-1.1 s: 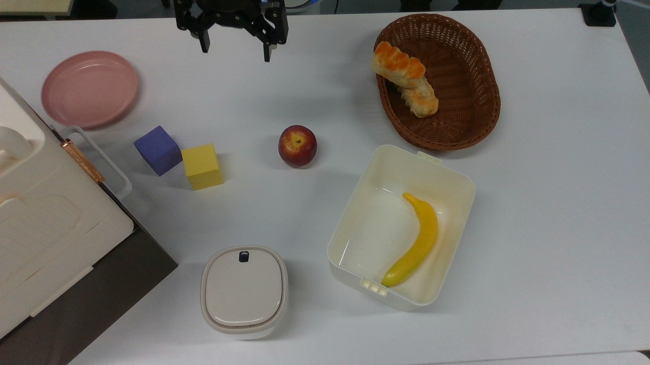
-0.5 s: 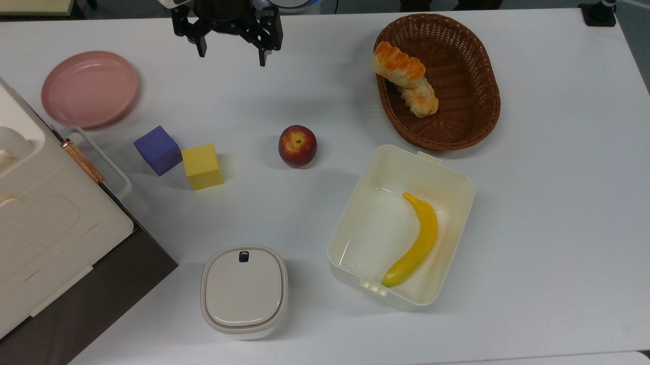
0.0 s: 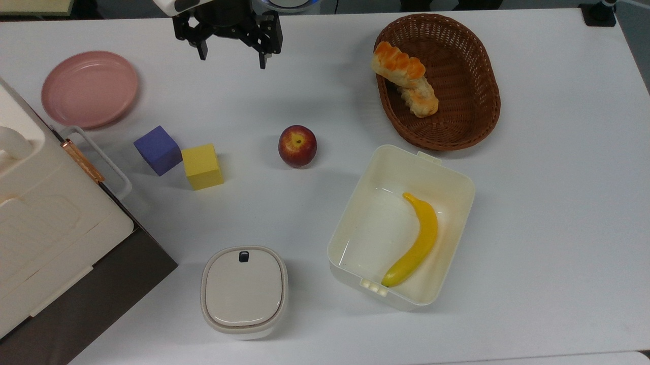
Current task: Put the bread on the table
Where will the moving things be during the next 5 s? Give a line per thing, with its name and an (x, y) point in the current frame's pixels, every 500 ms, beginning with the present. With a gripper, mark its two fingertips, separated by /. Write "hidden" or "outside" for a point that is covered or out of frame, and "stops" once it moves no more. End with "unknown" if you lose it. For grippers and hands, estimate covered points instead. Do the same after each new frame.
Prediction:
orange-topped ridged bread: (398, 65) (398, 65) (398, 65) (398, 65) (398, 65) (398, 65) (398, 65) (398, 65) (392, 60) (340, 67) (277, 118)
gripper: (207, 55)/(261, 64) (208, 59)/(261, 67) (210, 61)/(263, 69) (215, 64)/(268, 72) (279, 75)/(330, 71) (374, 61)/(416, 46) (396, 57)/(427, 38) (381, 84)/(406, 67) (392, 71)/(409, 61) (324, 77)/(348, 71) (236, 87)/(273, 88)

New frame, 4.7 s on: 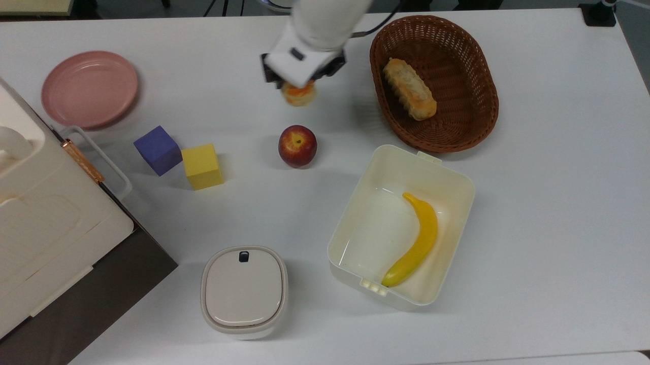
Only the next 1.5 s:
orange-topped ridged bread: (298, 79) (262, 147) stops
gripper: (282, 83)/(311, 80) (208, 80)/(259, 85) (208, 53)/(263, 58) (215, 46)/(271, 51)

